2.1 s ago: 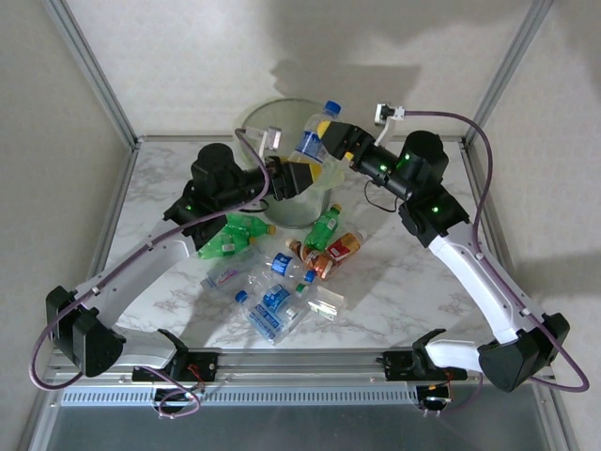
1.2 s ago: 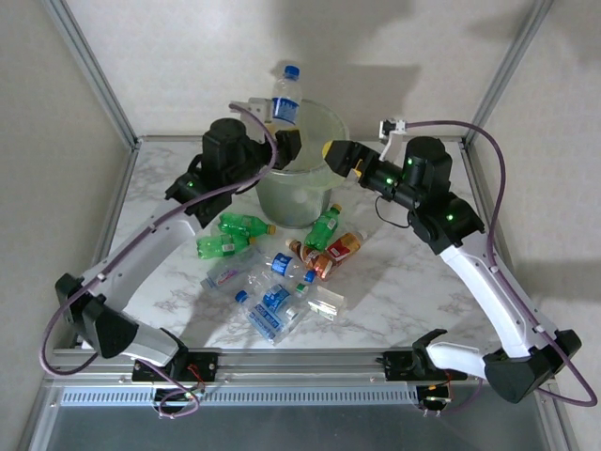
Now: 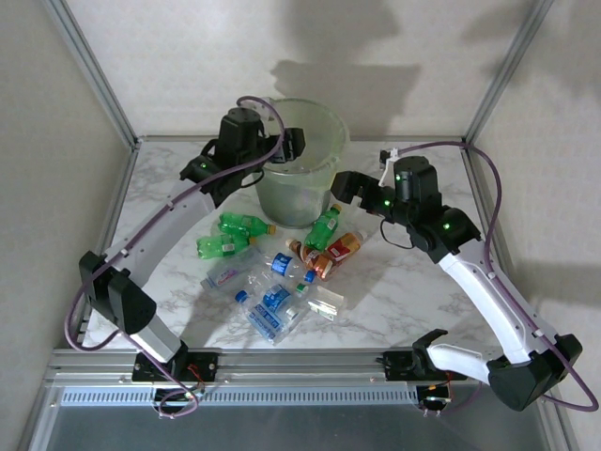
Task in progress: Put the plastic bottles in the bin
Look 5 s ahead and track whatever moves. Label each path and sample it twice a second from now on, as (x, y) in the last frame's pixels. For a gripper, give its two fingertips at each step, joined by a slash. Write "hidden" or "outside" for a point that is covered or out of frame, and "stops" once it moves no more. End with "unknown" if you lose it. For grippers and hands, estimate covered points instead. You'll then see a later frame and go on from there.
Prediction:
bottle with red and gold label: (343, 248) (343, 248) (343, 248) (343, 248) (347, 250) (349, 248) (350, 211) (330, 188) (307, 189) stops
robot's left gripper: (271, 135)/(299, 134) (267, 124)/(290, 122) (273, 139)/(292, 138) (274, 144)/(293, 142) (274, 144)/(293, 143) (274, 146)/(294, 145) (277, 137)/(296, 134) (301, 147)/(316, 145) (305, 153)/(317, 153) stops
robot's right gripper: (335, 182)/(363, 192) (343, 210)/(371, 225) (339, 231)/(363, 250) (338, 241)/(360, 259) (338, 246)/(357, 261) (343, 247)/(358, 259) (345, 208)/(362, 215) (305, 195)/(323, 192) (293, 199)/(311, 194) stops

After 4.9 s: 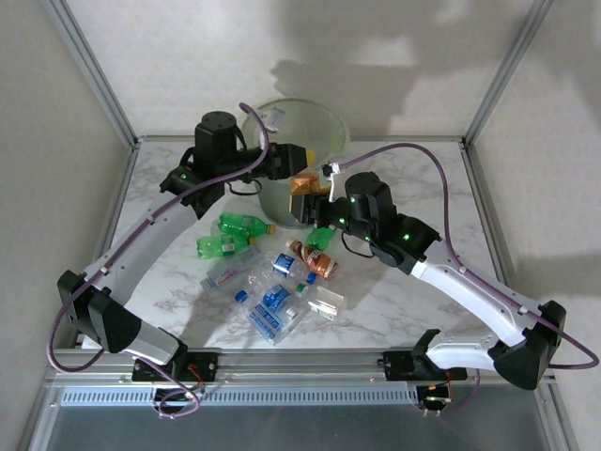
bottle with red and gold label: (304, 190) (305, 189) (292, 171) (277, 139) (276, 137) (281, 156) (283, 167) stops
green bottle with yellow cap: (323, 228) (323, 228) (323, 228) (323, 228) (323, 228) (323, 228) (323, 228) (324, 227) (325, 227) (340, 226) (348, 227)
robot's left gripper: (307, 156)/(315, 156) (308, 157)/(313, 157) (287, 141)/(292, 140) (244, 94)/(250, 92) (248, 99)/(258, 94) (240, 92)/(262, 80) (217, 111)/(236, 102) (218, 135)/(236, 125) stops
robot's right gripper: (293, 198)/(311, 194) (293, 199)/(312, 195) (300, 188)/(331, 185) (339, 174)/(372, 184) (351, 183)/(383, 198) (351, 190)/(382, 205) (341, 212)/(370, 228) (319, 233)/(348, 246) (316, 236)/(344, 248) (332, 237)/(361, 248) (337, 235)/(363, 242)

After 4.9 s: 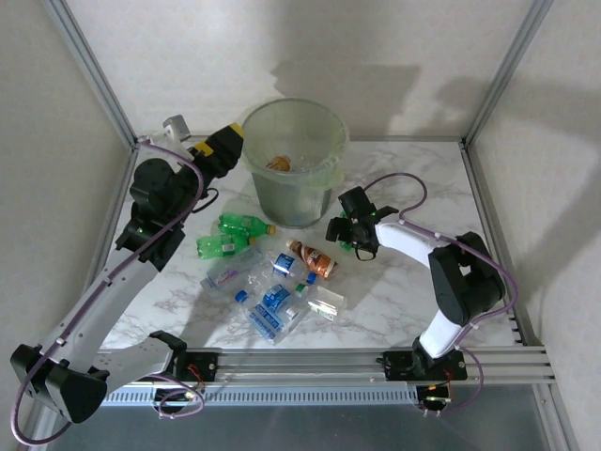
green bottle with yellow cap: (347, 227) (351, 227) (359, 221) (350, 192) (322, 175) (296, 177) (296, 177) (284, 155) (280, 141) stops
robot's left gripper: (219, 135)/(237, 125) (220, 135)/(237, 126) (222, 136)/(239, 127) (241, 127)/(259, 119) (277, 139)/(292, 134) (284, 147)/(298, 144) (290, 146)/(295, 144) (265, 128)/(268, 124) (254, 112)/(252, 107) stops
robot's right gripper: (335, 235)/(362, 243) (341, 235)/(362, 241) (347, 238)/(364, 243) (361, 208)/(378, 213) (314, 193)/(332, 190) (294, 202)/(312, 195) (293, 203)/(312, 197) (306, 175)/(337, 174) (307, 159)/(319, 162) (299, 158)/(305, 161) (296, 157)/(300, 159)

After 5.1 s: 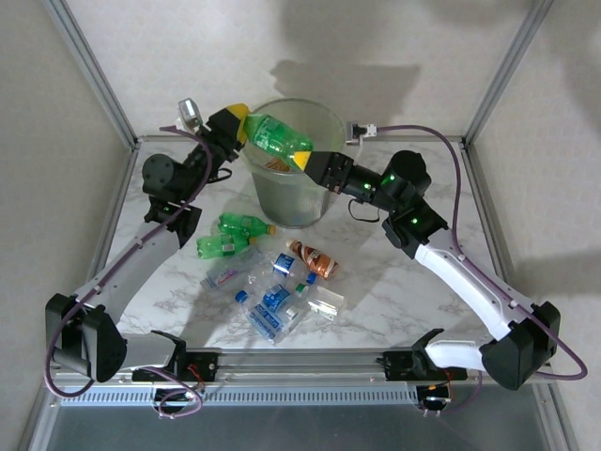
green bottle with yellow cap: (276, 139) (281, 129) (297, 121) (298, 141) (288, 173) stops
robot's left gripper: (250, 112)/(247, 108) (250, 123)/(245, 106) (219, 123)/(230, 106) (217, 131)/(233, 114) (218, 133)/(234, 116) (218, 133)/(234, 116) (220, 133)/(236, 116) (226, 136)/(241, 119) (228, 137)/(242, 121) stops
robot's right gripper: (296, 158)/(300, 159) (298, 151)/(303, 154) (311, 125)/(321, 133) (311, 114)/(331, 130) (328, 145)/(360, 159) (331, 230)/(359, 236) (316, 260)/(341, 259) (312, 268)/(338, 265) (312, 268)/(338, 265) (312, 268)/(334, 266) (323, 273)/(345, 272)

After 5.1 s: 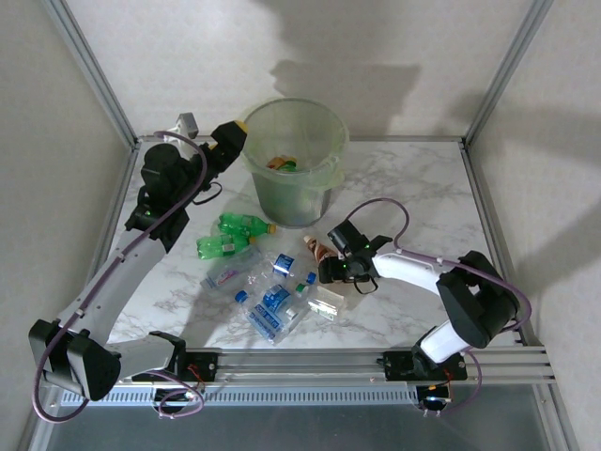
brown coffee bottle: (327, 257) (326, 258) (327, 256) (325, 246) (312, 215) (305, 194) (305, 186) (304, 179) (281, 153) (278, 151) (276, 150)
robot's left gripper: (231, 141)/(244, 126) (232, 142)/(245, 126) (233, 143)/(246, 127) (234, 141)/(246, 126) (257, 135)/(274, 122) (283, 149)/(298, 143) (293, 151)/(301, 148) (290, 143)/(294, 140) (255, 123)/(255, 118) (245, 116)/(242, 112) (245, 120)/(242, 116)
robot's right gripper: (325, 276)/(348, 275) (322, 270)/(348, 269) (324, 270)/(344, 269) (325, 259)/(343, 258) (303, 230)/(320, 226) (300, 207)/(317, 202) (298, 205)/(316, 200) (296, 196)/(327, 189) (317, 155)/(332, 162) (311, 148)/(314, 158) (298, 154)/(301, 164)

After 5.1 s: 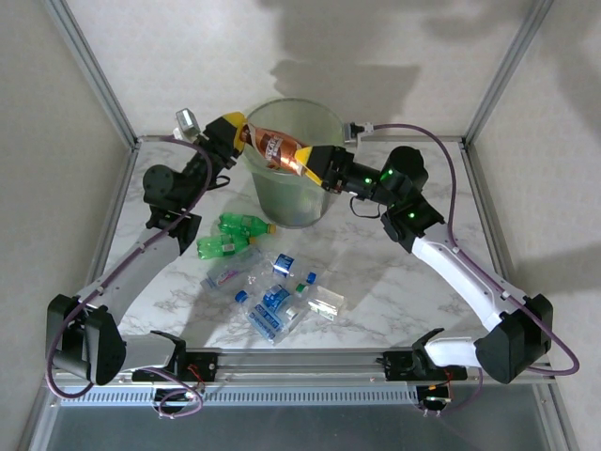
robot's left gripper: (245, 120)/(242, 116) (246, 123)/(243, 119) (245, 129)/(239, 114) (218, 118)/(223, 101) (220, 125)/(227, 107) (220, 126)/(227, 108) (225, 128)/(231, 111) stops
robot's right gripper: (297, 156)/(299, 164) (296, 158)/(298, 164) (296, 158)/(299, 163) (312, 119)/(321, 127) (319, 119)/(340, 132) (322, 152)/(350, 156) (309, 269)/(338, 261) (306, 303)/(336, 288) (310, 311)/(339, 296) (316, 310)/(340, 298) (319, 309)/(339, 300)

